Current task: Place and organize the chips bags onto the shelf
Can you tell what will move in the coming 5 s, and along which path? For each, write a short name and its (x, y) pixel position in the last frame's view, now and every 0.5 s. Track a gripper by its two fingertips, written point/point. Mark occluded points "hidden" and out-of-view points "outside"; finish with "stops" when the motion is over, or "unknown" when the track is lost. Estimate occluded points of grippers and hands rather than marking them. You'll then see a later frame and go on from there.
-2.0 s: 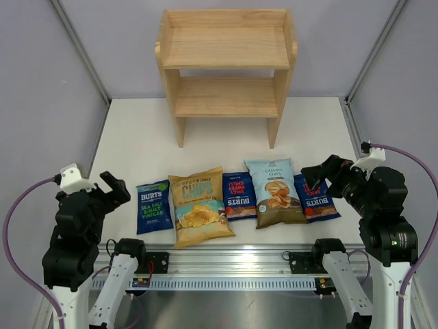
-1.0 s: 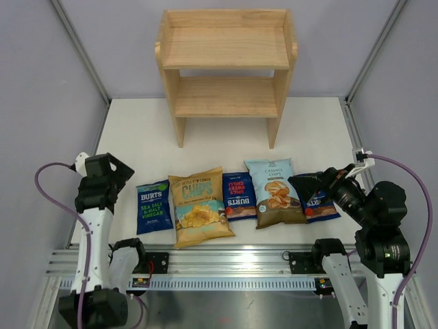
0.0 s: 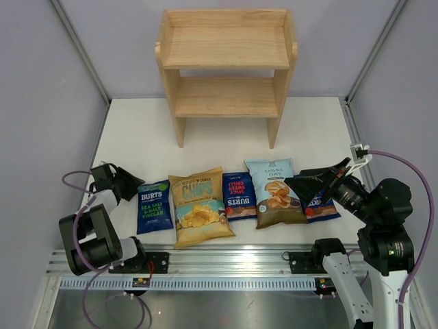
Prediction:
blue sea salt and vinegar chips bag: (154, 207) (153, 203) (154, 178) (197, 170) (224, 169) (236, 167) (242, 150) (242, 137) (231, 145) (210, 132) (181, 85)
robot's left gripper: (138, 189)/(143, 181) (138, 185)/(138, 185) (134, 155)/(134, 155) (198, 142)/(198, 142) (232, 143)/(232, 143) (225, 133)/(239, 131) (192, 140)/(207, 153) (211, 150)/(217, 167) (216, 158)/(216, 162) (202, 148)/(203, 150) (178, 103)/(179, 100)
robot's right gripper: (286, 178)/(301, 171) (284, 175)/(298, 169) (265, 163)/(271, 163) (234, 176)/(240, 166) (233, 177)/(241, 167) (242, 174)/(243, 172) (250, 158)/(250, 157) (249, 145)/(249, 144) (234, 152)/(234, 152) (251, 147)/(259, 138) (261, 150)/(272, 142)

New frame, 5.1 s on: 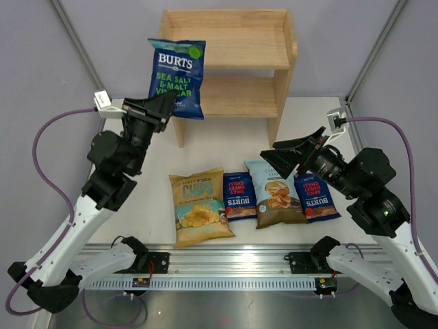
blue sea salt and vinegar chips bag: (177, 79) (184, 40) (192, 41) (190, 40) (190, 42) stops
robot's left gripper: (174, 92)/(176, 90) (180, 51)/(182, 46) (188, 52)/(190, 47) (184, 47)/(186, 41) (183, 54)/(190, 39) (172, 59)/(188, 37) (162, 68)/(180, 47) (157, 78)/(177, 59) (140, 133)/(162, 125) (150, 175)/(173, 176) (151, 180)/(173, 181)
robot's right gripper: (262, 151)/(274, 143) (268, 155)/(280, 146) (273, 157)/(286, 148) (274, 158)/(287, 148) (276, 159)/(288, 149) (275, 159)/(288, 150) (270, 160)/(284, 152) (264, 160)/(280, 153) (245, 170)/(263, 167) (241, 181)/(255, 181) (244, 180)/(259, 180)

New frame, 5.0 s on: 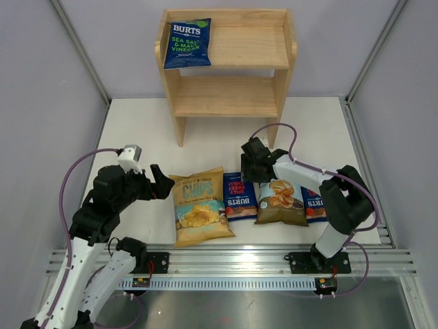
blue spicy sweet chilli chips bag: (240, 196) (238, 197) (237, 192) (244, 173) (240, 147) (236, 145) (239, 143) (238, 146) (254, 180) (253, 188) (255, 183)
robot's left gripper: (151, 180)/(173, 181) (150, 180)/(173, 181) (150, 180)/(173, 181) (172, 179)/(188, 179) (209, 175)/(220, 181) (219, 162)/(227, 171) (225, 154)/(226, 156) (221, 154)/(221, 154) (232, 184)/(232, 184) (232, 193)/(232, 193) (237, 172)/(233, 185)
robot's right gripper: (244, 181)/(258, 181) (241, 184)/(247, 184) (245, 179)/(245, 179) (254, 163)/(254, 163) (260, 137)/(260, 137) (252, 137)/(252, 137) (258, 136)/(258, 136) (265, 144)/(276, 142) (290, 181)/(305, 164) (267, 190)/(271, 182) (270, 180)/(270, 180)

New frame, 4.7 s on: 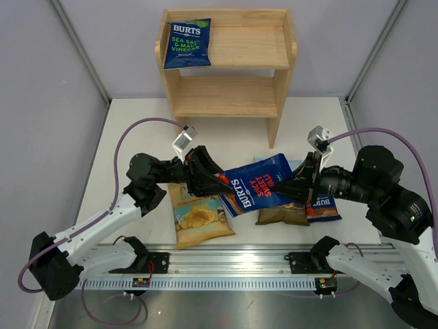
blue spicy sweet chilli chips bag: (257, 185) (254, 180) (253, 175) (249, 150) (224, 68) (232, 34) (224, 35) (224, 35) (224, 36) stops
robot's left gripper: (236, 182)/(233, 188) (240, 174)/(237, 185) (240, 186)/(239, 189) (233, 163)/(234, 164) (219, 89)/(221, 87) (230, 48)/(232, 45) (221, 47)/(223, 43) (216, 43)/(221, 32) (210, 44)/(217, 34) (194, 44)/(202, 36) (196, 47)/(198, 45)
robot's right gripper: (270, 186)/(271, 185) (269, 178)/(269, 178) (267, 174)/(269, 171) (297, 147)/(325, 140) (312, 148)/(341, 147) (317, 152)/(345, 151) (319, 155)/(347, 154) (318, 155)/(346, 153) (318, 155)/(346, 153) (316, 155)/(344, 153) (314, 156)/(341, 154)

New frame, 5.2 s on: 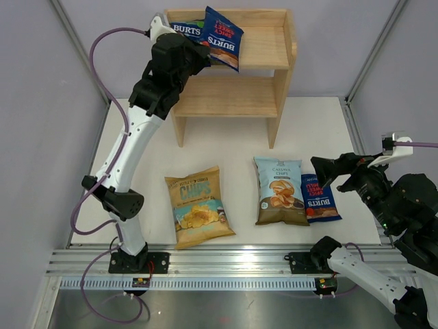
blue spicy sweet chilli chips bag: (221, 39) (225, 37) stops
light blue and brown cassava chips bag: (281, 192) (281, 192) (281, 192) (281, 192) (281, 192) (281, 192) (281, 192) (281, 192) (279, 193) (268, 199) (264, 201)
robot's left gripper: (205, 48)/(206, 47) (212, 46)/(213, 46) (218, 48)/(220, 47) (207, 51)/(214, 40) (195, 50)/(209, 33) (169, 49)/(191, 30) (238, 131)/(262, 136) (303, 172)/(326, 180) (306, 185)/(328, 190) (289, 184)/(311, 187) (290, 185)/(308, 186)
robot's right gripper: (313, 156)/(340, 154) (318, 159)/(345, 156) (318, 160)/(345, 157) (318, 160)/(345, 157) (317, 159)/(345, 157) (295, 152)/(324, 152) (313, 163)/(340, 172) (357, 169)/(385, 184) (357, 176)/(386, 190) (352, 177)/(380, 189) (351, 177)/(379, 189)

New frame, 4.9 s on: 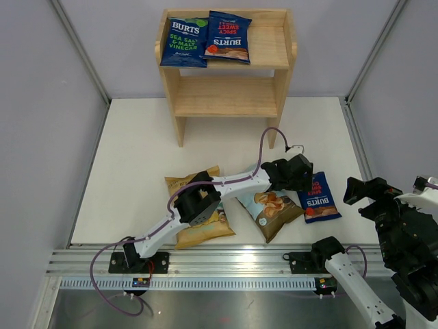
blue spicy sweet chilli chips bag: (318, 197) (318, 197) (317, 199) (318, 173) (314, 157) (275, 125) (250, 119) (246, 123) (254, 133) (255, 143) (253, 155)
robot's left gripper: (290, 184)/(309, 185) (298, 184)/(302, 184) (300, 186)/(300, 186) (316, 163)/(316, 163) (307, 143)/(307, 143) (263, 114)/(263, 114) (220, 108)/(220, 108) (228, 115)/(229, 115) (238, 122)/(238, 122) (230, 122)/(238, 125) (225, 137)/(243, 165)
robot's right gripper: (351, 177)/(379, 189) (348, 179)/(376, 190) (346, 180)/(374, 189) (343, 179)/(371, 188) (332, 178)/(359, 183) (278, 180)/(291, 174) (260, 164)/(264, 156) (252, 161)/(255, 146) (256, 161)/(256, 147) (256, 162)/(256, 158) (259, 176)/(258, 172)

